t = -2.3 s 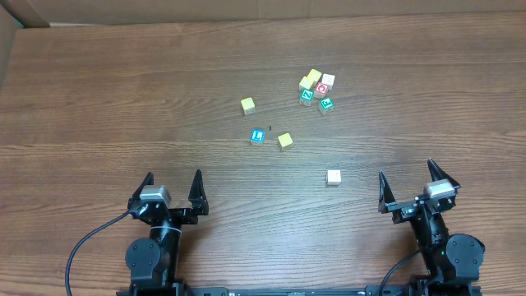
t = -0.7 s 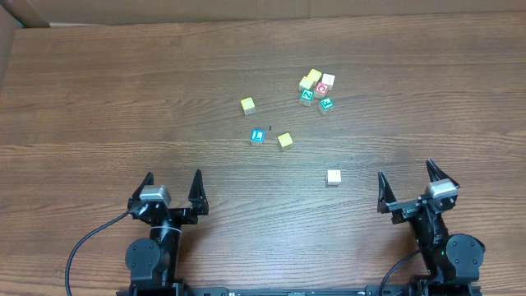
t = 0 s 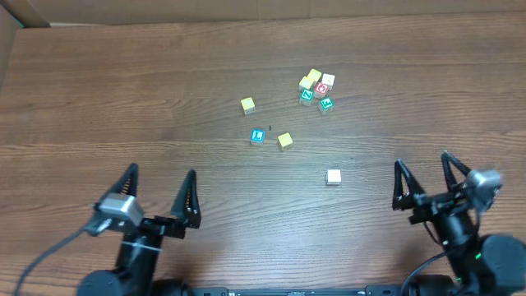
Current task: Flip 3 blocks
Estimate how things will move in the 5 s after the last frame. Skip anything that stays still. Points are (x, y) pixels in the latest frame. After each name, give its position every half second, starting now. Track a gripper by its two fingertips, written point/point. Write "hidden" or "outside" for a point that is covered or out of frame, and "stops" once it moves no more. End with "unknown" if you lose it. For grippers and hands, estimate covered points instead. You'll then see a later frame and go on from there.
robot's left gripper: (137, 164)/(187, 168) (137, 143)/(187, 135) (194, 136)/(196, 136) (201, 136)/(242, 129) (207, 124)/(247, 119) stops
robot's right gripper: (400, 160)/(445, 154) (401, 115)/(447, 123) (388, 131)/(395, 134) (343, 151)/(369, 157) (327, 171)/(354, 173) (331, 177)/(351, 179) (333, 181)/(347, 183) (320, 199)/(335, 199) (316, 197)/(350, 197) (319, 184)/(340, 182) (317, 187)/(335, 185)

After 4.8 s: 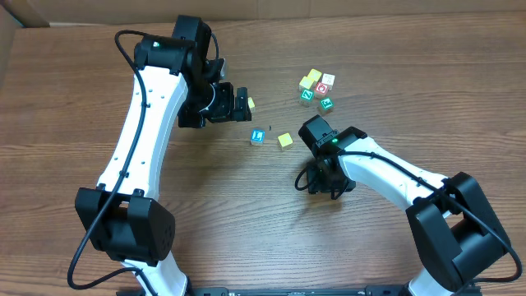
white block: hidden hidden (326, 190) (315, 203) (310, 206) (308, 202) stops
robot's left gripper: (208, 124)/(247, 118) (208, 124)/(247, 118) (208, 124)/(247, 118) (208, 124)/(247, 118) (208, 124)/(247, 118) (208, 124)/(247, 118) (208, 124)/(247, 118) (208, 124)/(247, 118) (208, 124)/(248, 118) (208, 124)/(248, 118) (183, 113)/(225, 106)
robot's right gripper: (318, 189)/(337, 187) (320, 183)/(332, 182) (324, 192)/(334, 191) (314, 208)/(324, 207) (306, 203)/(315, 203) (307, 201)/(318, 201) (305, 198)/(317, 198) (299, 198)/(324, 198) (285, 149)/(310, 148) (279, 138)/(304, 136) (282, 143)/(299, 141)

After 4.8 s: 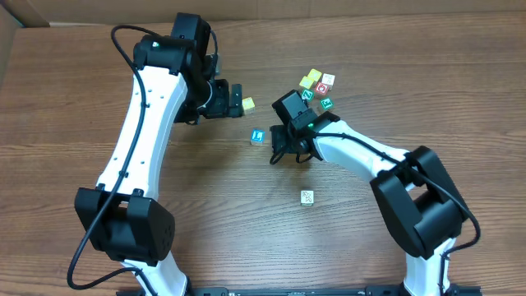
yellow block: hidden hidden hidden hidden (289, 189) hidden (289, 201) hidden hidden hidden hidden
robot's left gripper: (197, 118)/(238, 113) (180, 113)/(221, 106) stops
robot's right gripper: (280, 143)/(301, 141) (285, 145)/(299, 142) (287, 142)/(299, 139) (294, 150)/(303, 148) (287, 187)/(297, 185) (286, 196)/(296, 195) (283, 195)/(303, 192) (275, 190)/(279, 190) (276, 204)/(278, 204) (285, 201)/(287, 201) (283, 202)/(287, 201)

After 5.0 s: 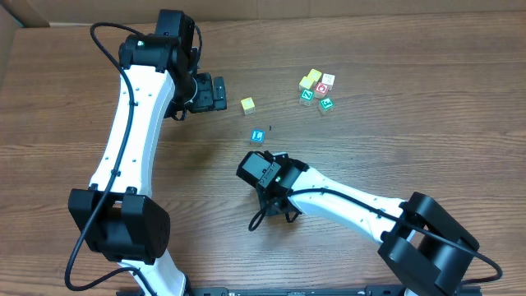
blue letter block: (257, 136) (257, 136) hidden hidden hidden hidden hidden (273, 180) (275, 206) hidden hidden
robot's right gripper: (283, 202)/(287, 201) (261, 147)/(288, 147) (251, 132)/(279, 134) (253, 138)/(271, 139) (258, 133)/(271, 134) (261, 136)/(273, 137) (266, 146)/(277, 146) (272, 184)/(283, 182) (268, 203)/(292, 197) (265, 202)/(279, 197) (265, 221)/(266, 220)

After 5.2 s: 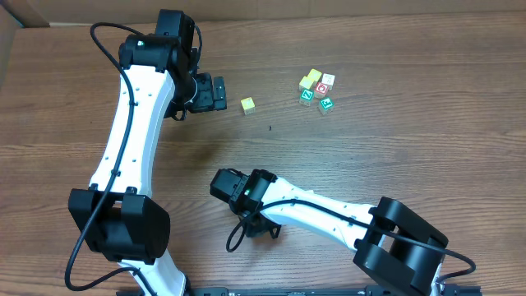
robot's right gripper: (270, 221)/(271, 220) (274, 212)/(276, 211) (274, 205)/(278, 204) (274, 202)/(278, 200) (274, 199)/(279, 197) (277, 201)/(280, 200) (290, 215)/(290, 215) (287, 213)/(287, 213) (289, 217)/(289, 217) (267, 205)/(267, 205) (278, 204)/(278, 204)

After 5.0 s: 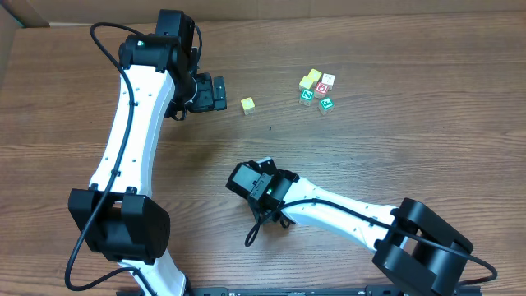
robot's left gripper: (179, 113)/(221, 106) (179, 113)/(221, 106) (179, 113)/(220, 106) (180, 113)/(221, 106) (229, 164)/(229, 164) (248, 192)/(249, 192) (267, 191)/(267, 191) (271, 195)/(271, 195) (275, 206)/(276, 206) stops
robot's right gripper: (278, 204)/(278, 204) (283, 205)/(284, 205) (293, 174)/(293, 174) (362, 158)/(362, 158) (359, 184)/(359, 184) (358, 181)/(358, 181) (353, 193)/(353, 193) (346, 197)/(346, 197) (343, 196)/(343, 196) (333, 198)/(333, 198) (328, 199)/(328, 199)

